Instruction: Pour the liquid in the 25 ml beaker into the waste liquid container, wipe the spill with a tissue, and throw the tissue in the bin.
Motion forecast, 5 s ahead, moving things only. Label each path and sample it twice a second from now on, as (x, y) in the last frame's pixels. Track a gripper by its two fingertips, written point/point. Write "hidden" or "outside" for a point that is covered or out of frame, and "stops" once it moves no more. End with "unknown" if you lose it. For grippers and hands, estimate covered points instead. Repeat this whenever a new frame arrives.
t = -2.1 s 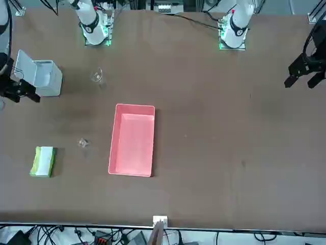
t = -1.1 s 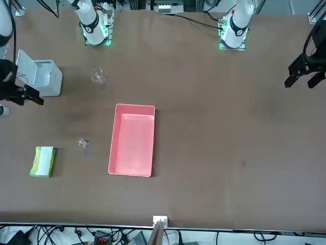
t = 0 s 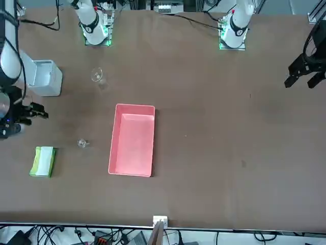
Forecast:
left gripper: (47, 116)/(30, 122) (50, 122)/(37, 135) (53, 124)/(43, 140) (59, 125)/(50, 142) (65, 126)/(58, 144) (70, 126)/(65, 144) (70, 127)/(66, 145) (73, 131)/(70, 148) (78, 133)/(74, 150) (81, 135)/(78, 152) (83, 136)/(80, 153)

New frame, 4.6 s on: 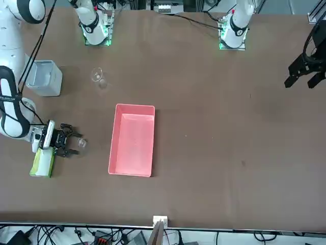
small glass beaker: (83, 143) (83, 143) (83, 143) (83, 143) (83, 143) (83, 143) (83, 144) (83, 144) (82, 145) (80, 149) (79, 152)
left gripper: (82, 136)/(78, 153) (84, 136)/(80, 153) (85, 137)/(82, 154) (86, 137)/(83, 154) (87, 137)/(84, 154) (88, 137)/(86, 153) (89, 139)/(86, 151) (89, 140)/(87, 151) (89, 141)/(87, 152) (86, 145)/(84, 156) (85, 147)/(83, 159)

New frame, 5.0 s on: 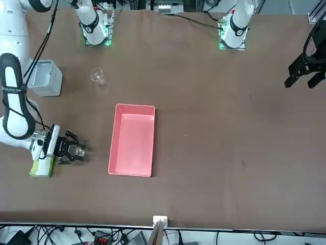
small glass beaker: (79, 152) (84, 152) (89, 152) (94, 150) (95, 148) (96, 147) hidden hidden hidden hidden hidden
left gripper: (85, 147)/(83, 159) (90, 147)/(88, 160) (95, 147)/(93, 159) (99, 145)/(97, 158) (100, 142)/(97, 156) (100, 140)/(97, 153) (101, 137)/(98, 150) (104, 134)/(101, 147) (107, 132)/(104, 145) (108, 129)/(105, 141) (109, 127)/(106, 140)

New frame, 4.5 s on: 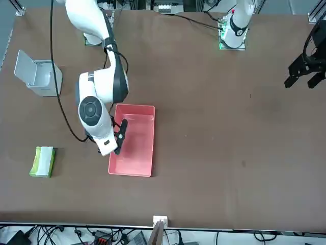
left gripper: (108, 129)/(105, 141) (109, 127)/(106, 140) (110, 126)/(107, 138) (111, 124)/(108, 136) (111, 123)/(108, 136) (111, 123)/(108, 135) (110, 123)/(107, 135) (110, 122)/(108, 135) (113, 122)/(110, 134) stops

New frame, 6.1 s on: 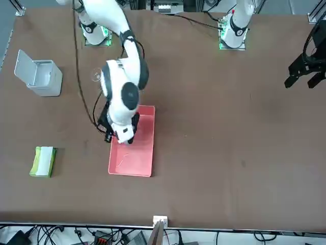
small glass beaker: hidden hidden (79, 146) (81, 149) (83, 153) (81, 151) (80, 146) (79, 140) (80, 136) (82, 135) (83, 136)
left gripper: (105, 122)/(102, 134) (98, 130)/(95, 142) (91, 137)/(87, 151) (89, 143)/(86, 157) (90, 148)/(88, 161) (87, 146)/(85, 159) (86, 141)/(84, 154) (85, 136)/(83, 148) (85, 132)/(83, 143) (87, 132)/(86, 142) (89, 132)/(87, 142)

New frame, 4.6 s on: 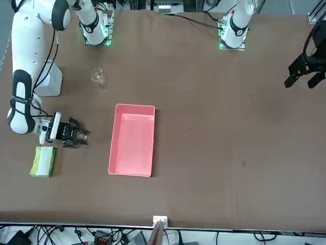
left gripper: (88, 132)/(86, 142) (90, 132)/(88, 142) (90, 131)/(87, 144) (90, 129)/(86, 146) (85, 129)/(81, 146) (72, 126)/(68, 142) (54, 118)/(48, 135) (45, 118)/(37, 135) (39, 127)/(26, 140) (42, 136)/(27, 141) (43, 148)/(27, 148)

